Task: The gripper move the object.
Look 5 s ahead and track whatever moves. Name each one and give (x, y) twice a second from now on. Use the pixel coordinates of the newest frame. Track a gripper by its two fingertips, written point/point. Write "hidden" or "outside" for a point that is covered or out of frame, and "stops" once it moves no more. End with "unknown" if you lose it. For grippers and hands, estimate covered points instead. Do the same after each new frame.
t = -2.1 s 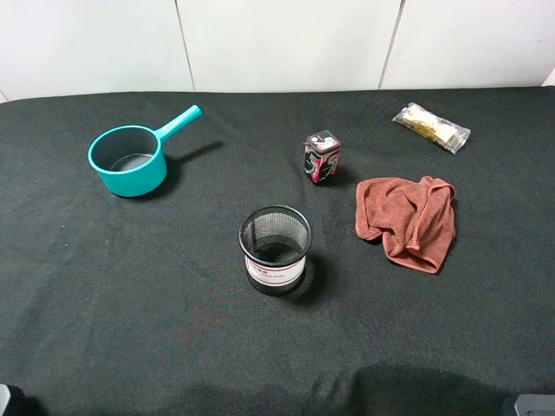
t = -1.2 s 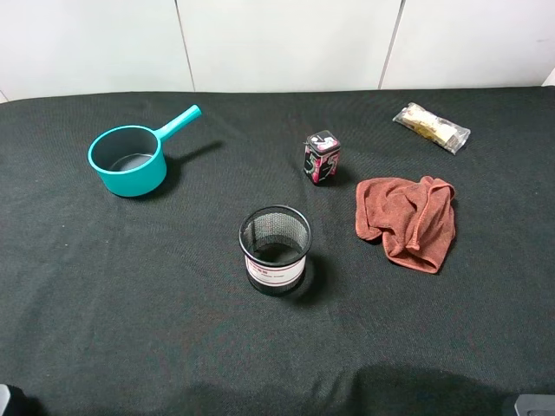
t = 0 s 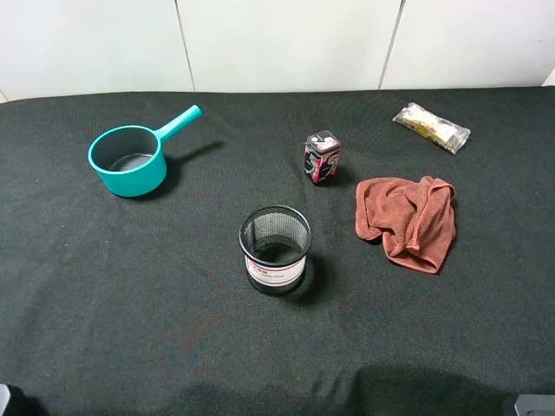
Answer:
black robot gripper: outside outside outside outside outside (500, 81)/(553, 74) (471, 95)/(542, 87) (434, 115)/(503, 103) (417, 145)/(483, 129) (411, 178)/(474, 159) (402, 200)/(461, 180)

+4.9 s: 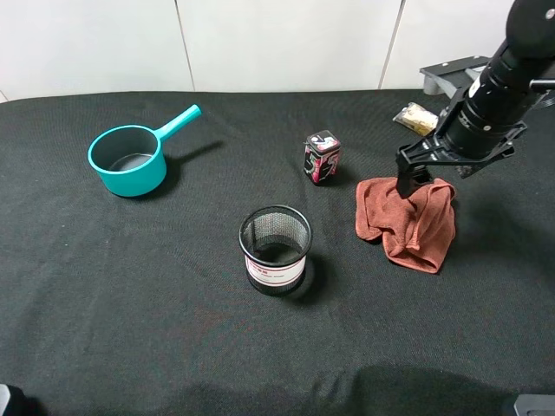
reddish-brown cloth: (407, 221) (407, 221) (407, 221) (407, 222) (407, 222) (407, 223) (407, 223) (406, 223) (406, 224) (407, 225) (412, 205)
black robot gripper: (402, 198)/(461, 178) (399, 212)/(457, 192) (397, 212)/(452, 193) (393, 220)/(447, 200) (390, 229)/(441, 209) (388, 232)/(438, 212) (388, 232)/(437, 212) (395, 230)/(432, 215) (405, 227)/(425, 218) (414, 226)/(421, 222) (425, 196)/(432, 192)

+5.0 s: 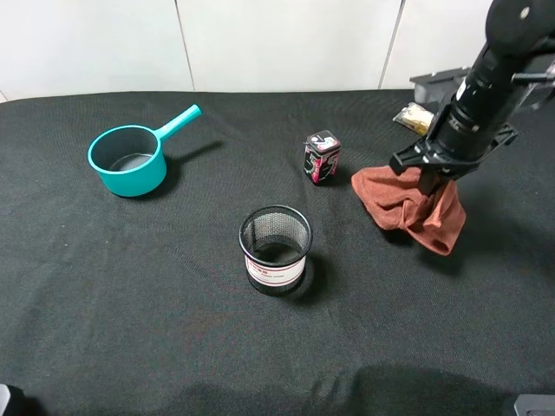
reddish-brown cloth: (412, 205) (428, 166) (436, 122) (430, 120) (415, 103) (388, 77) (367, 66) (347, 70) (326, 74) (334, 78) (337, 81)
black robot gripper: (425, 196)/(432, 192) (443, 153)/(450, 149) (453, 109)/(461, 106) (448, 106)/(456, 103) (431, 90)/(439, 87) (402, 64)/(409, 61) (380, 52)/(386, 50) (361, 57)/(367, 54) (338, 63)/(344, 60) (346, 66)/(352, 62) (351, 67)/(357, 63)

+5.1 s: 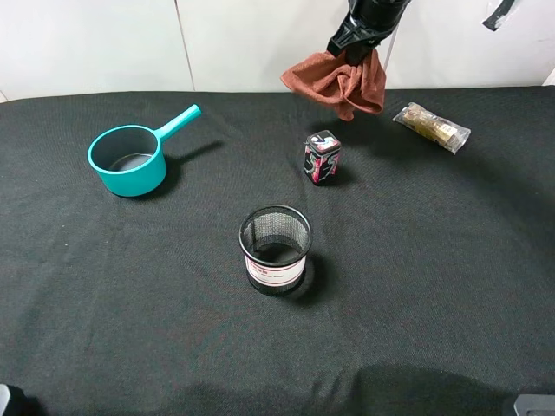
reddish-brown cloth: (337, 81) (334, 86) (330, 105) (328, 121) (327, 126) stops
black robot gripper: (352, 67)/(357, 63) (348, 73)/(353, 68) (343, 93)/(347, 89) (338, 110)/(343, 105) (336, 118)/(341, 113) (335, 125)/(340, 121) (335, 130)/(339, 126) (335, 130)/(339, 126) (333, 132)/(340, 125) (323, 138)/(347, 118) (319, 140)/(351, 114)

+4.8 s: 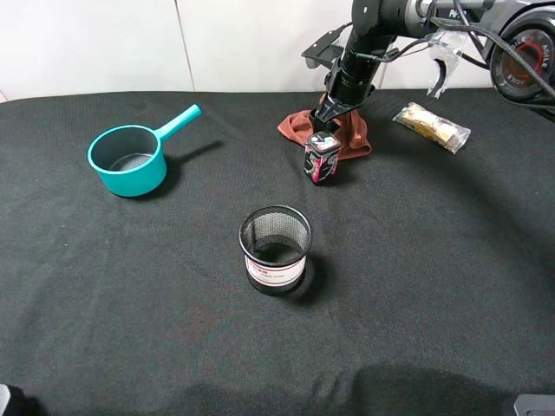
black robot gripper: (318, 140)/(350, 114) (319, 140)/(351, 114) (323, 127)/(355, 99) (338, 100)/(374, 70) (399, 87)/(443, 57) (498, 108)/(547, 78) outside outside outside outside outside

